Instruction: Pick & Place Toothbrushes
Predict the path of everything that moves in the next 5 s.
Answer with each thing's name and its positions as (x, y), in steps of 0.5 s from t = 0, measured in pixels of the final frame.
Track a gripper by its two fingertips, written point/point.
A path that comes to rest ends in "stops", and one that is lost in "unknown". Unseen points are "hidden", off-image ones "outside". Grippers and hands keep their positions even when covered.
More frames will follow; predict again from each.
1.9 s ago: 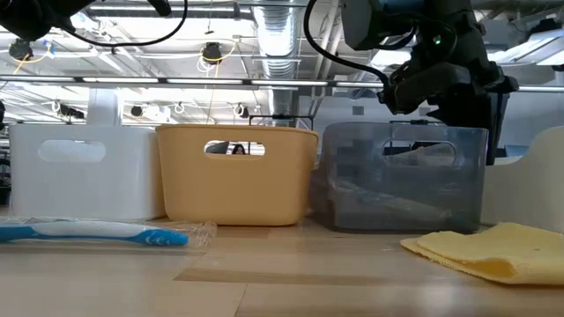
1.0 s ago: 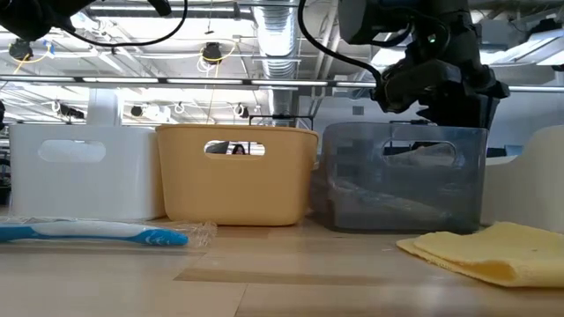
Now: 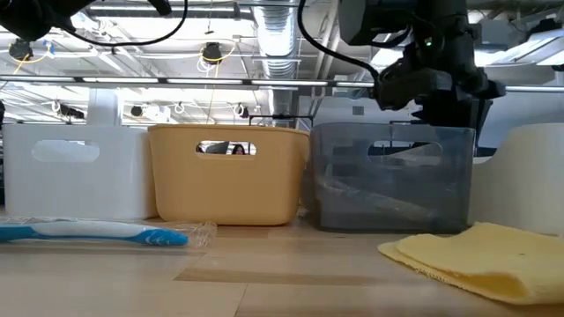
robot's right gripper: (459, 173)/(459, 173) (492, 127)/(492, 127) (548, 160)/(548, 160) (545, 175)/(545, 175) (522, 175)/(522, 175) (497, 175)/(497, 175) (459, 159)/(459, 159) (424, 162)/(424, 162) (407, 163)/(407, 163) (411, 149)/(411, 149) (326, 28)/(326, 28)

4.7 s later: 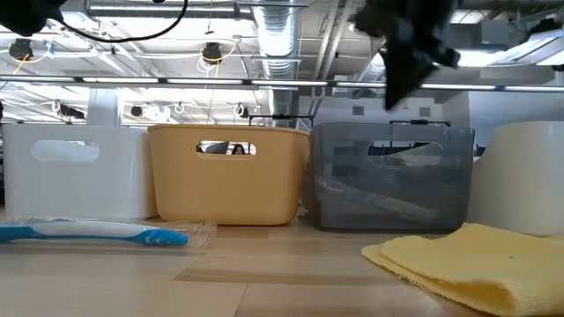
robot's left gripper: outside outside outside (238, 68)/(239, 66) (242, 77)/(242, 75) (247, 61)/(248, 59) (247, 59)/(248, 56) (249, 50)/(250, 48) (250, 49)/(250, 46) (250, 57)/(251, 54) (251, 57)/(251, 54)
robot's right gripper: (384, 110)/(384, 110) outside outside (323, 45)/(323, 45) (318, 58)/(318, 58) (333, 51)/(333, 51) (345, 41)/(345, 41) (353, 68)/(353, 68) (355, 72)/(355, 72) (352, 64)/(352, 64) (356, 80)/(356, 80)

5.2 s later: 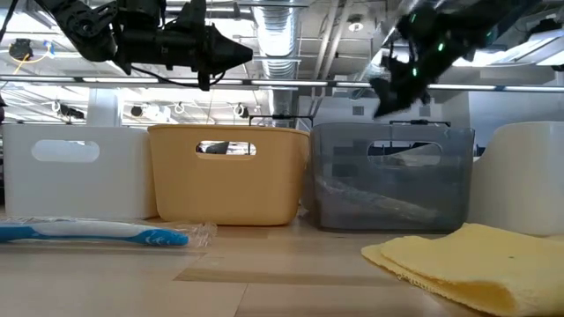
robot's right gripper: (373, 119)/(373, 119) (382, 153)/(382, 153) (373, 149)/(373, 149) (372, 149)/(372, 149) (394, 177)/(396, 177) (397, 185)/(402, 186) (401, 199)/(405, 199) (407, 202)/(411, 201) (411, 205)/(413, 204) (407, 199)/(407, 199) (386, 155)/(386, 155)

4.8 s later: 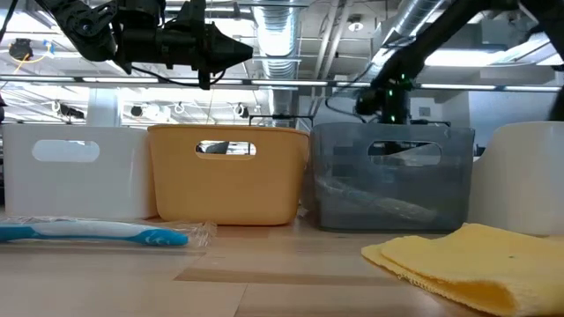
wrapped purple toothbrush: hidden hidden (416, 80) (434, 79) (444, 85) (454, 91) (462, 105) (476, 133) (476, 141) (476, 148) (477, 156)
robot's left gripper: (251, 54)/(251, 51) (250, 61)/(251, 58) (244, 67)/(244, 64) (248, 55)/(248, 52) (253, 37)/(253, 33) (254, 3)/outside outside stops
robot's right gripper: (391, 175)/(392, 175) (392, 119)/(392, 119) (409, 84)/(409, 84) (421, 77)/(421, 77) (437, 67)/(437, 67) (459, 101)/(459, 101) (463, 112)/(463, 112) (476, 138)/(476, 138) (474, 145)/(474, 146) (475, 167)/(475, 167) (474, 167)/(475, 167)

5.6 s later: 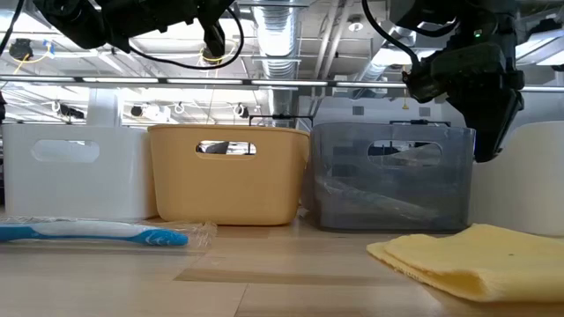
robot's right gripper: (481, 166)/(482, 167) (481, 166)/(484, 167) (464, 148)/(466, 150) (453, 101)/(453, 105) (436, 44)/(434, 52) outside outside outside outside outside (349, 9)/(349, 9)

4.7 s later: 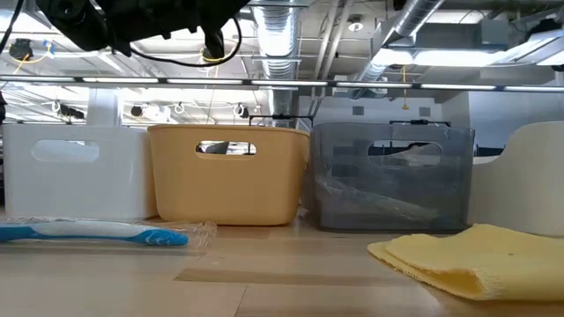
robot's left gripper: outside outside (263, 50)/(264, 47) (276, 75)/(278, 73) (296, 149)/(298, 148) (296, 170)/(298, 169) (263, 125)/(265, 124) (251, 113)/(252, 112) (233, 77)/(232, 75) (226, 89)/(226, 87) (226, 87)/(225, 85)
robot's right gripper: outside (350, 24)/(350, 24) (350, 26)/(350, 26) (350, 31)/(351, 31) (355, 46)/(355, 46) (355, 47)/(355, 47) (358, 53)/(358, 54) (333, 72)/(333, 72) (308, 124)/(308, 124) (309, 170)/(309, 170) (302, 180)/(298, 178)

